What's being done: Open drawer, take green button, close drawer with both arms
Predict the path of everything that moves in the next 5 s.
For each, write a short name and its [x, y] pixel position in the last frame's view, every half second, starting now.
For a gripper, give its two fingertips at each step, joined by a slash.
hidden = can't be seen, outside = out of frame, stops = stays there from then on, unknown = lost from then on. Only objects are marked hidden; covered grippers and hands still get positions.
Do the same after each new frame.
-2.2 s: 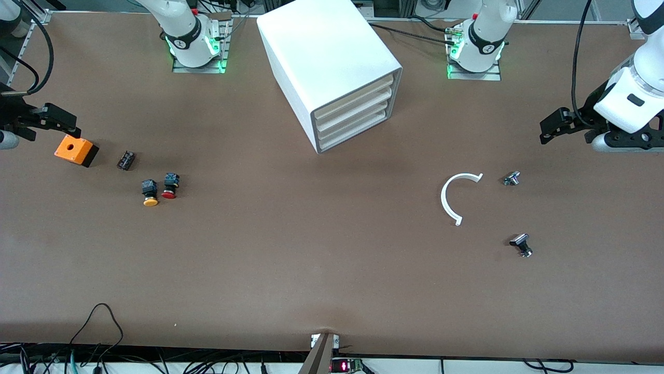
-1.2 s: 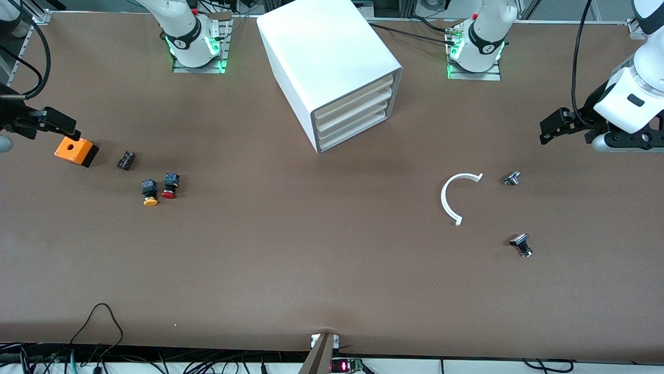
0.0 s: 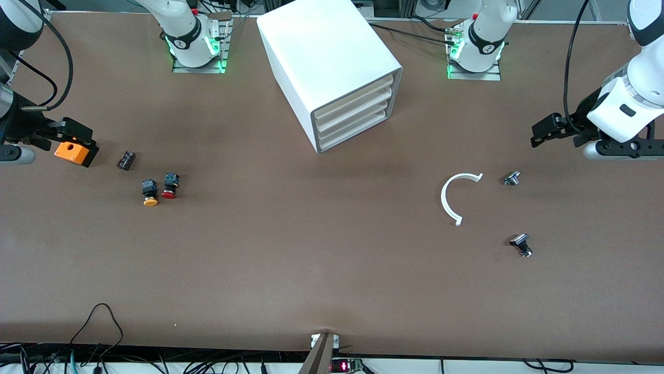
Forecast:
white drawer: [334, 95] [334, 95] [334, 95] [334, 95] [334, 95] [334, 95] [335, 96] [337, 99] [356, 128] [364, 142] [365, 143]
robot's left gripper: [532, 143]/[571, 143] [502, 135]/[535, 137] [446, 145]/[470, 146] [405, 139]/[422, 145] [379, 126]/[389, 139] [365, 112]/[370, 122] [360, 110]/[362, 114] [363, 119]/[364, 121] [390, 158]/[391, 160] [396, 169]/[402, 177] [428, 188]/[445, 208]
robot's right gripper: [51, 147]/[92, 147] [63, 153]/[102, 153] [85, 155]/[123, 151] [123, 145]/[160, 134] [124, 144]/[161, 132] [123, 145]/[160, 131] [123, 148]/[159, 129] [127, 158]/[163, 137] [152, 173]/[185, 150] [185, 170]/[216, 144] [245, 159]/[267, 129]

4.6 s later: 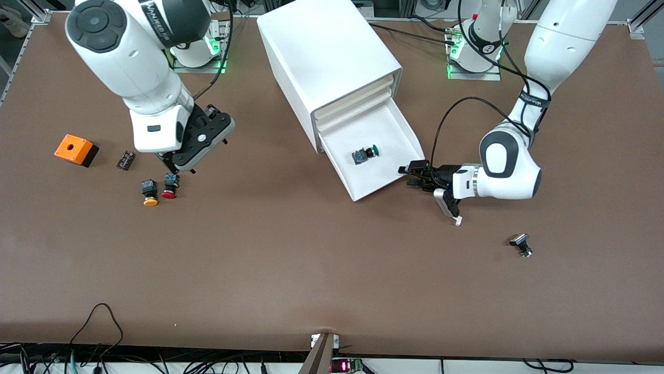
robot's left gripper: [399, 172]/[406, 182] [438, 189]/[458, 211] [496, 165]/[525, 187] [556, 132]/[597, 143] [558, 139]/[600, 145] [558, 148]/[600, 153] stops
robot's right gripper: [193, 171]/[222, 144] [261, 150]/[280, 120] [297, 139]/[303, 106] [329, 140]/[325, 109] [349, 151]/[343, 122] [357, 152]/[350, 123] [361, 159]/[354, 133] [361, 167]/[353, 141] [362, 172]/[355, 147] [363, 173]/[355, 149] [363, 172]/[358, 153]

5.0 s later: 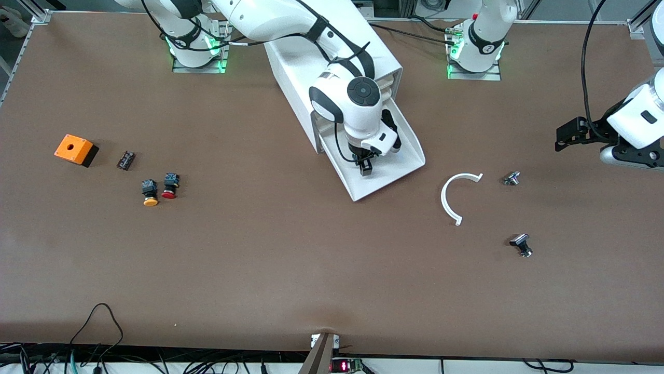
green push button: [365, 154] [368, 157] [354, 165] [339, 173] [317, 185] [277, 208] [240, 229] hidden hidden hidden hidden
robot's left gripper: [557, 148]/[599, 154] [557, 148]/[599, 154] [557, 148]/[599, 154] [557, 148]/[599, 154] [554, 148]/[596, 155] [542, 159]/[582, 165] [502, 172]/[534, 172] [430, 196]/[458, 187] [403, 200]/[427, 190] [400, 203]/[423, 194] [386, 186]/[410, 179]
robot's right gripper: [363, 173]/[357, 153] [365, 166]/[362, 156] [355, 172]/[353, 160] [355, 165]/[354, 153] [302, 196]/[308, 183] [255, 214]/[267, 204] [223, 223]/[237, 217] [198, 220]/[212, 216] [205, 199]/[217, 197] [191, 181]/[203, 180] [184, 178]/[197, 177]

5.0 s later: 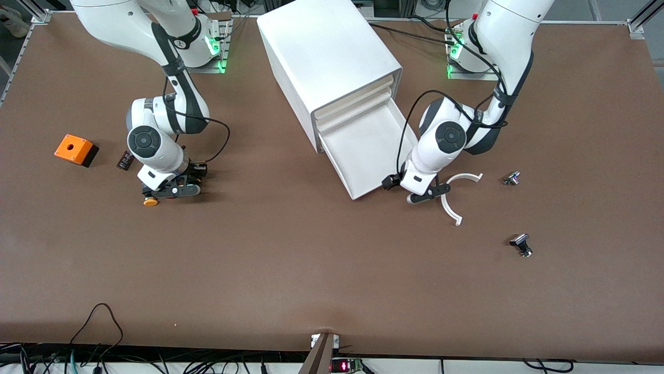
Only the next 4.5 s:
white drawer: [364, 141] [344, 110] [334, 95] stops
robot's left gripper: [387, 187]/[411, 180] [368, 153]/[392, 148] [362, 128]/[387, 124] [362, 124]/[387, 121] [369, 143]/[396, 141] [436, 160]/[466, 155] [524, 151]/[559, 140] [539, 147]/[574, 135] [534, 141]/[573, 135] [538, 141]/[579, 139]
robot's right gripper: [184, 178]/[198, 177] [165, 184]/[194, 182] [142, 180]/[175, 180] [111, 182]/[147, 182] [71, 175]/[108, 178] [48, 169]/[85, 170] [41, 154]/[80, 156] [32, 137]/[75, 140] [29, 119]/[72, 122] [16, 114]/[58, 118]

